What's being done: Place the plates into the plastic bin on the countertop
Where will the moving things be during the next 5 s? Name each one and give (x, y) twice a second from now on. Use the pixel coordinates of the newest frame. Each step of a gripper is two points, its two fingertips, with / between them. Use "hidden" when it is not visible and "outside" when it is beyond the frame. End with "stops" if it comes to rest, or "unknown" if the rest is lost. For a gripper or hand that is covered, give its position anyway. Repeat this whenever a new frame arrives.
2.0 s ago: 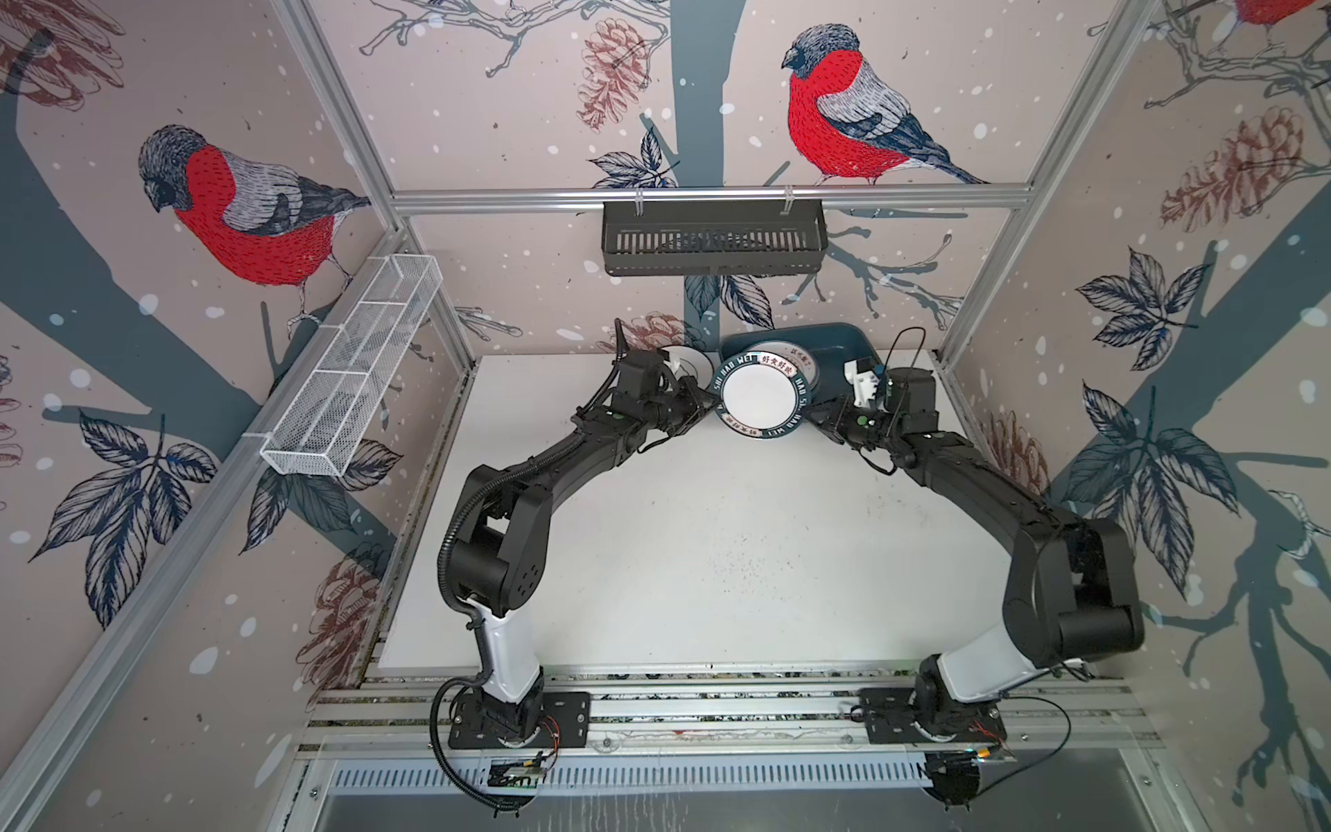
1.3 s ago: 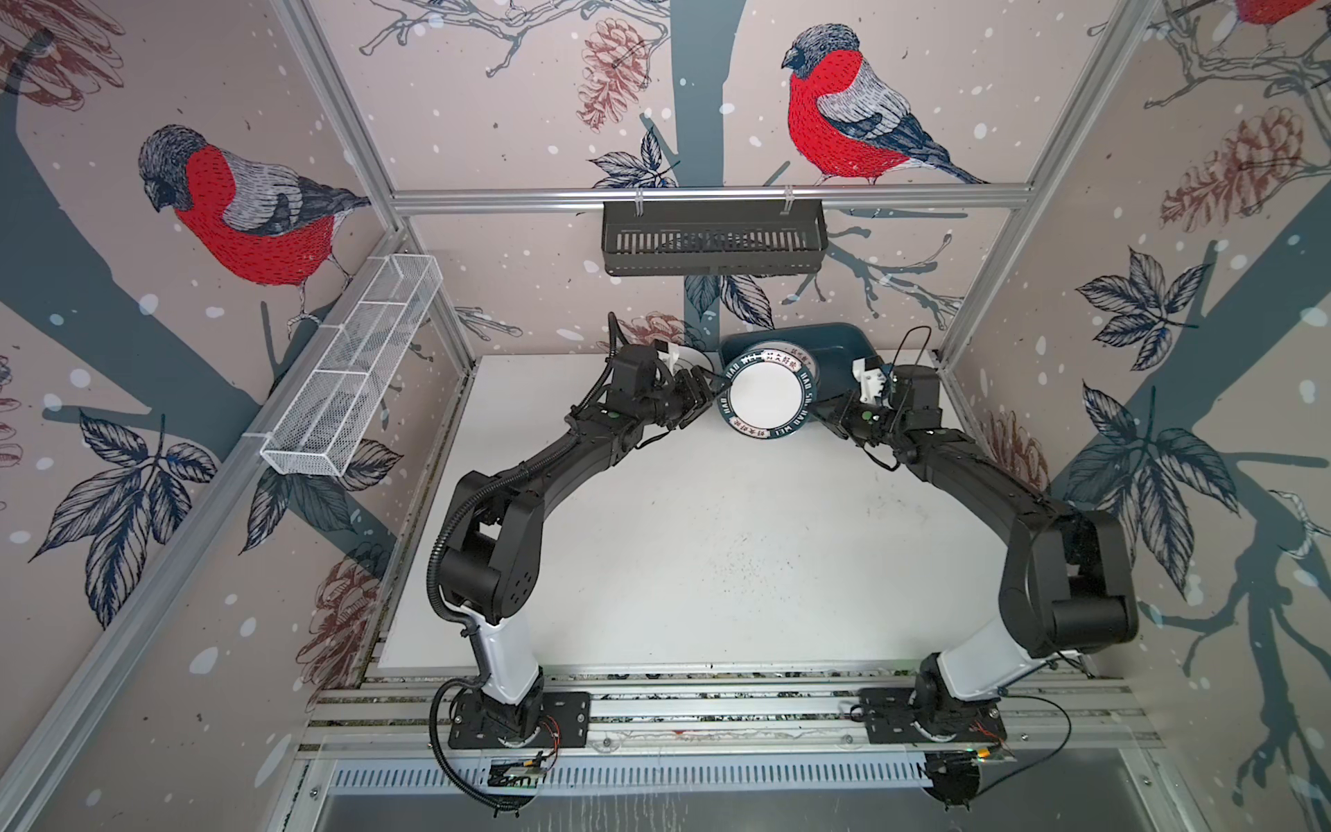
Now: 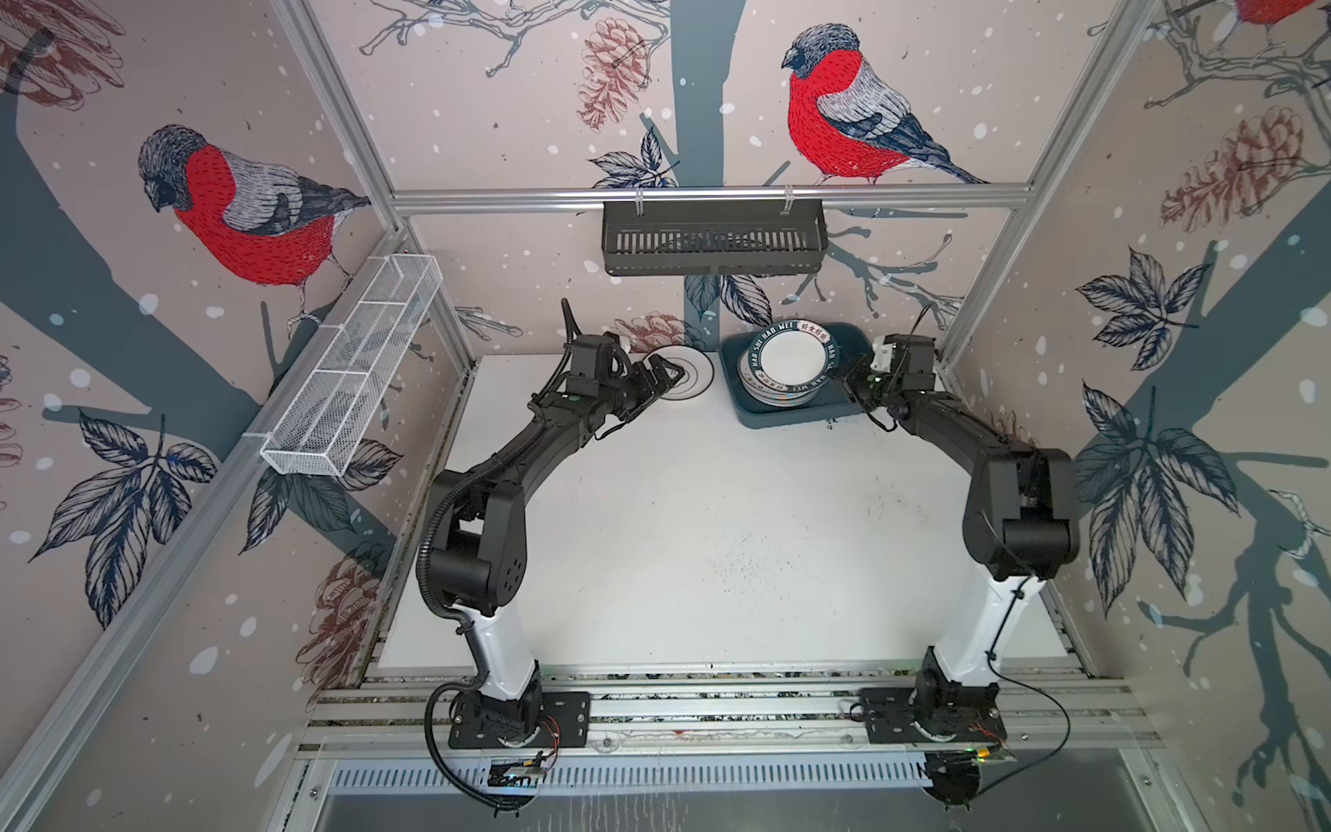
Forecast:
white plate with thin dark rings: (676, 372) (676, 372) (676, 372) (676, 372) (676, 372) (678, 372) (682, 372) (677, 381) (675, 385) (688, 389) (730, 397)
robot's left gripper: (654, 396)/(683, 371) (639, 384)/(665, 359) (636, 389)/(661, 364) (636, 397)/(659, 372) (638, 395)/(658, 372) (649, 389)/(661, 372) (654, 387)/(657, 383) (650, 394)/(652, 392) (638, 392)/(639, 391) (652, 399)/(653, 397) (687, 405)/(689, 403)
robot's right gripper: (826, 372)/(827, 374) (810, 367)/(811, 369) (808, 374)/(809, 375) (804, 374)/(806, 378) (806, 367)/(817, 383) (810, 355)/(827, 374) (822, 362)/(841, 381) (836, 370)/(859, 394) (834, 376)/(860, 406) (837, 386)/(860, 415) (802, 390)/(818, 409)

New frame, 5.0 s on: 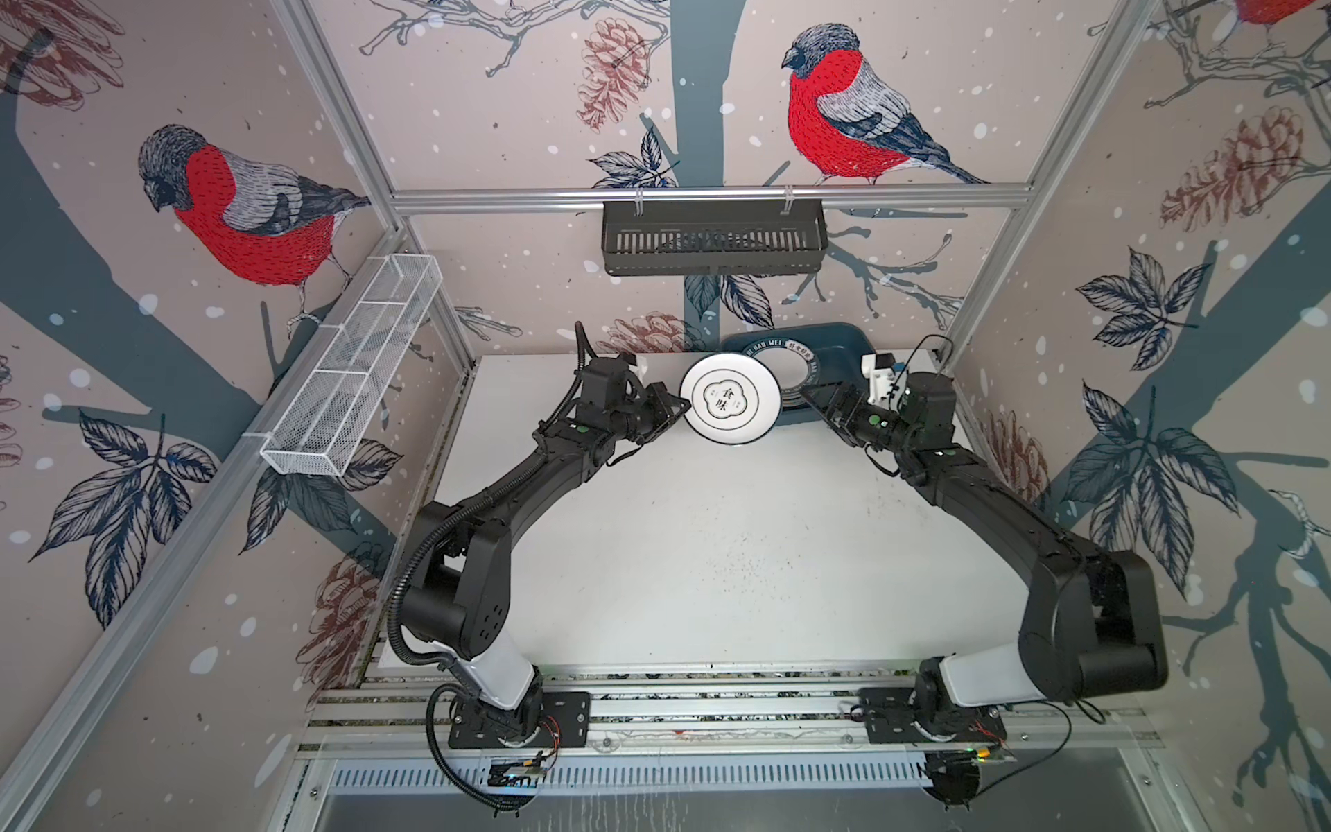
white plate with thin dark rings: (730, 397) (742, 393) (752, 393) (784, 383) (813, 376) (813, 368) (791, 353) (781, 351) (780, 357) stops
robot's left gripper: (687, 405)/(689, 403) (699, 400)/(700, 398) (699, 398)/(706, 391) (674, 396)/(705, 375) (672, 394)/(705, 375) (675, 376)/(710, 366) (679, 341)/(718, 340) (670, 345)/(707, 341) stops
robot's right gripper: (802, 390)/(818, 409) (781, 398)/(788, 406) (784, 403)/(785, 405) (819, 397)/(820, 398) (847, 395)/(848, 397) (844, 385)/(845, 387) (817, 361)/(818, 363) (807, 364)/(808, 366) (805, 371)/(806, 374) stops

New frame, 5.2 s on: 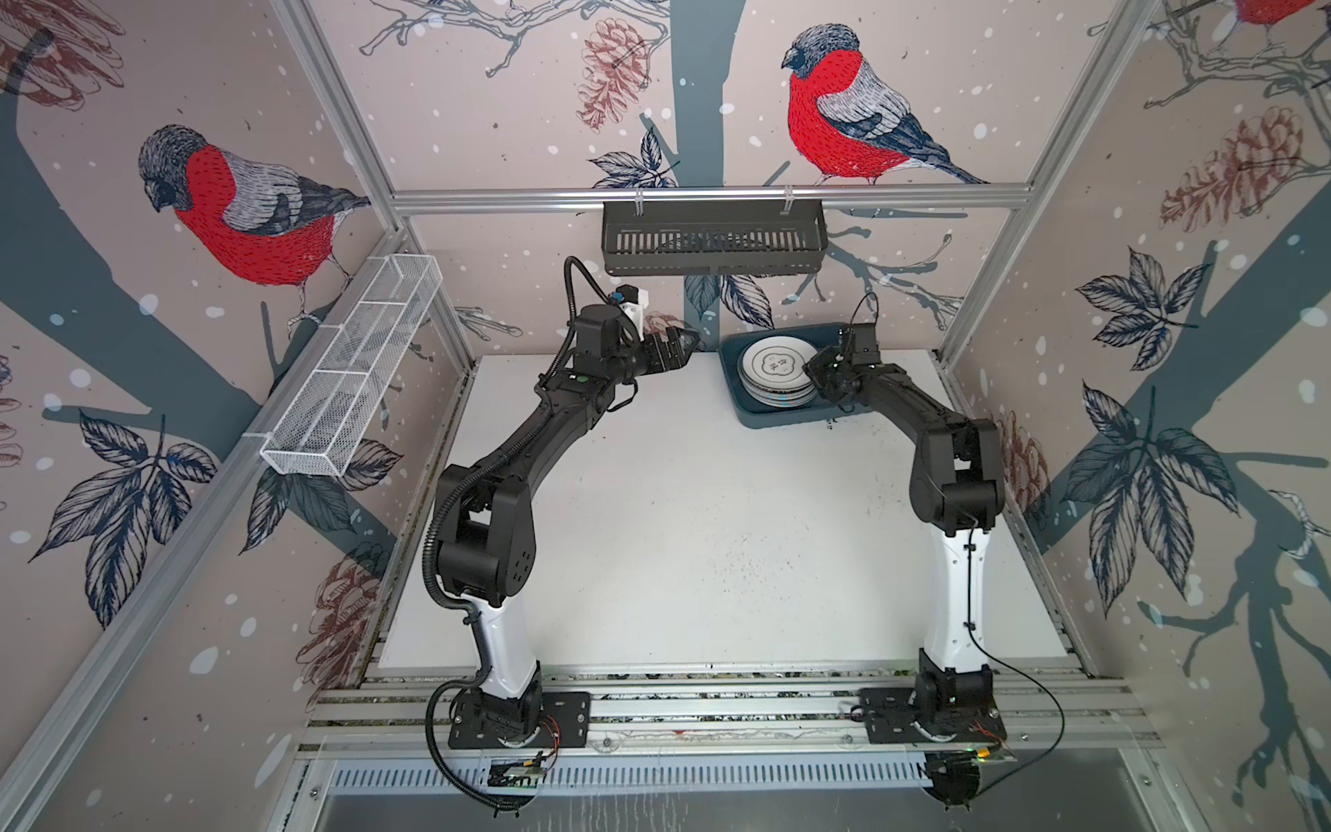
robot's left gripper: (664, 343)/(698, 336) (658, 346)/(693, 339) (622, 366)/(662, 356) (530, 446)/(580, 430) (482, 510)/(534, 487) (480, 501)/(531, 481) (485, 488)/(536, 472) (487, 487)/(538, 470) (496, 474)/(546, 460) stops
robot's right gripper: (803, 365)/(812, 379) (804, 351)/(824, 376) (823, 368)/(857, 396) (914, 425)/(962, 457) (962, 473)/(1013, 511) (917, 470)/(971, 488) (900, 472)/(953, 486) (885, 473)/(938, 482) (881, 456)/(934, 463) stops

